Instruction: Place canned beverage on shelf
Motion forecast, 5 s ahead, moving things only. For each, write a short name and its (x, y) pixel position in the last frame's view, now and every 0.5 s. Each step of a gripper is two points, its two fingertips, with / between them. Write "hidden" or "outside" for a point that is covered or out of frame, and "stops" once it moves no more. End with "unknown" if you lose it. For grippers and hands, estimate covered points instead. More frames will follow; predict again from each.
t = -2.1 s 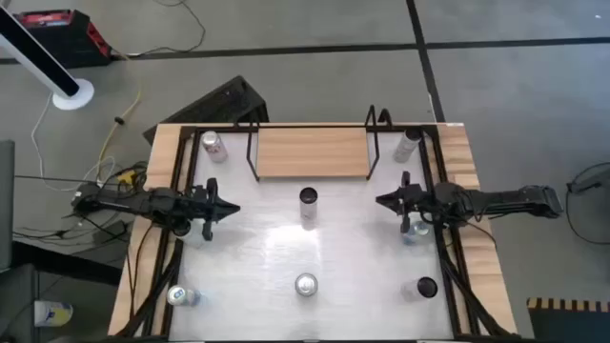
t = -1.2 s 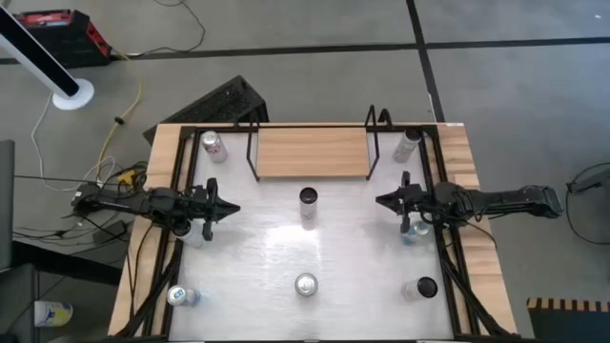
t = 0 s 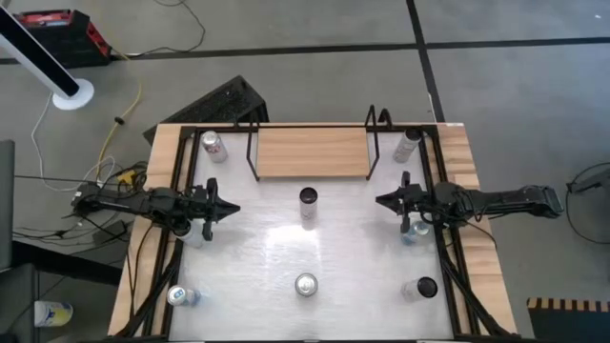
robot's left gripper: (240, 209)/(240, 209) (240, 209)/(240, 209) (240, 209)/(240, 209) (239, 210)/(239, 210) (233, 181)/(233, 181) (238, 178)/(239, 183) (252, 171)/(256, 191) (298, 177)/(301, 200) (318, 183)/(321, 206) (314, 182)/(319, 204) (314, 186)/(317, 205)
robot's right gripper: (375, 201)/(375, 198) (375, 201)/(375, 198) (375, 201)/(375, 198) (375, 200)/(375, 197) (377, 193)/(377, 191) (374, 194)/(374, 185) (350, 198)/(351, 179) (352, 209)/(353, 189) (357, 216)/(356, 196) (357, 216)/(356, 196) (355, 208)/(356, 189)

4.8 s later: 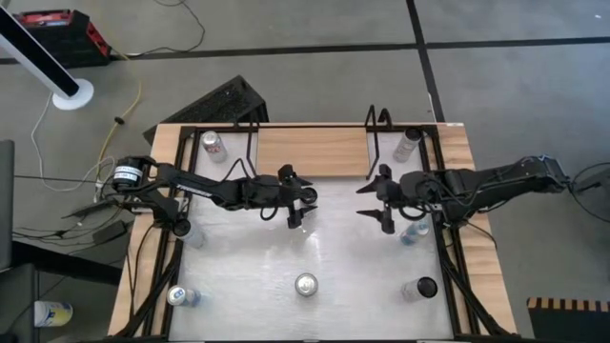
slim white can with black lid: (309, 204) (301, 199) (281, 145) (281, 147) (281, 147) (281, 147) (281, 147) (281, 147) (280, 144) (279, 141) (277, 138)
robot's left gripper: (313, 185)/(317, 206) (306, 183)/(308, 198) (285, 129)/(288, 143) (287, 131)/(289, 144) (286, 129)/(289, 145) (288, 119)/(292, 140) (253, 150)/(256, 161) (236, 168)/(236, 168) (238, 174)/(238, 174) stops
robot's right gripper: (356, 212)/(356, 192) (355, 207)/(356, 187) (352, 204)/(353, 184) (351, 199)/(353, 179) (351, 199)/(353, 179) (350, 199)/(352, 179) (313, 188)/(315, 175) (291, 165)/(291, 165) (279, 154)/(279, 154) (281, 155)/(281, 154) (284, 144)/(284, 143)

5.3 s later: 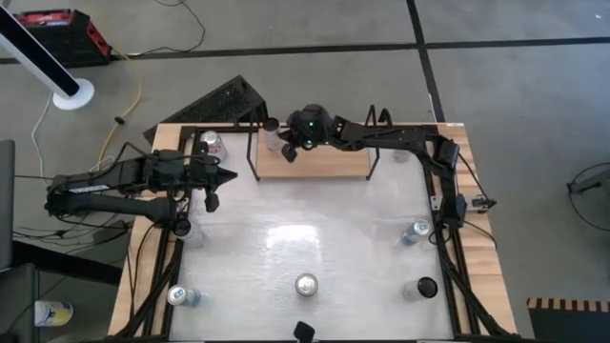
robot's left gripper: (238, 174)/(238, 174) (241, 176)/(241, 176) (243, 177)/(243, 177) (244, 177)/(244, 177) (244, 177)/(244, 177) (244, 177)/(244, 177) (244, 176)/(244, 176) (244, 177)/(244, 177) (243, 179)/(243, 179) (244, 189)/(244, 189) (244, 206)/(244, 206)
robot's right gripper: (278, 136)/(278, 135) (271, 141)/(271, 141) (270, 137)/(270, 137) (272, 132)/(272, 132) (271, 136)/(272, 136) (266, 143)/(267, 143) (269, 133)/(269, 133) (270, 130)/(270, 129) (270, 151)/(270, 151) (342, 215)/(343, 215) (401, 302)/(401, 301)

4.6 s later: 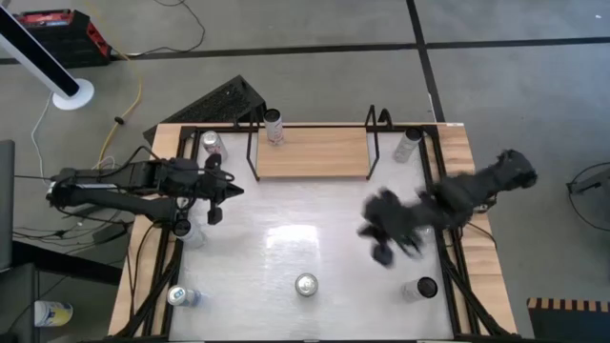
slim white can with black lid: (419, 289) (419, 289) (419, 289) (419, 289) (419, 289) (419, 289) (419, 289) hidden hidden (338, 198) (336, 199)
robot's left gripper: (245, 191)/(245, 191) (245, 206)/(245, 206) (246, 203)/(246, 203) (246, 203)/(246, 203) (246, 203)/(246, 203) (246, 204)/(246, 204) (246, 204)/(246, 204) (246, 204)/(246, 204) (248, 203)/(248, 203) (247, 205)/(247, 205) (259, 214)/(259, 214)
robot's right gripper: (358, 234)/(358, 234) (411, 298)/(411, 297) (434, 287)/(437, 285) (420, 289)/(440, 277) (415, 295)/(437, 278) (418, 295)/(441, 280) (417, 297)/(438, 282) (405, 282)/(418, 269) (359, 229)/(367, 213) (345, 199)/(349, 183) (339, 203)/(341, 187)

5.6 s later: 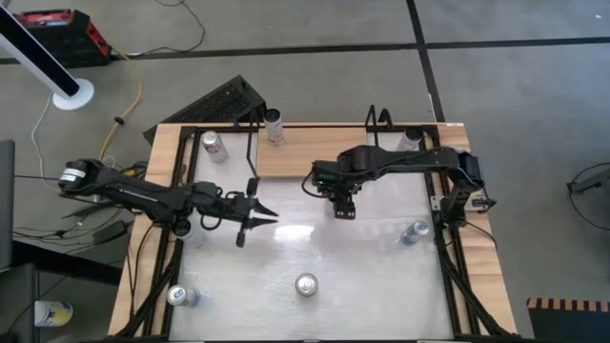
slim white can with black lid: (334, 200) (334, 200) (334, 200) (334, 199) (332, 202) (315, 181) (298, 160) (283, 154) (276, 151) stops
robot's left gripper: (279, 215)/(278, 220) (309, 190)/(310, 208) (338, 184)/(342, 205) (339, 179)/(344, 198) (337, 187)/(341, 203) (337, 195)/(337, 210) (307, 149)/(309, 165) (286, 139)/(288, 153) (280, 136)/(284, 149) (278, 132)/(283, 149) (279, 130)/(285, 147)
robot's right gripper: (340, 206)/(342, 184) (356, 199)/(361, 178) (373, 210)/(379, 190) (375, 209)/(381, 188) (373, 205)/(380, 185) (373, 205)/(379, 185) (365, 204)/(371, 184) stops

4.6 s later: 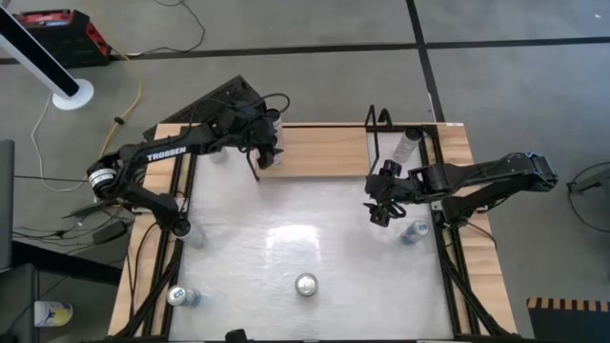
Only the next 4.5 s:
robot's left gripper: (278, 132)/(284, 149) (280, 130)/(286, 148) (267, 129)/(272, 147) (257, 145)/(260, 153) (262, 149)/(262, 149) (261, 143)/(261, 143) (254, 133)/(254, 133) (218, 128)/(220, 130) (203, 123)/(216, 131) (205, 132)/(220, 142)

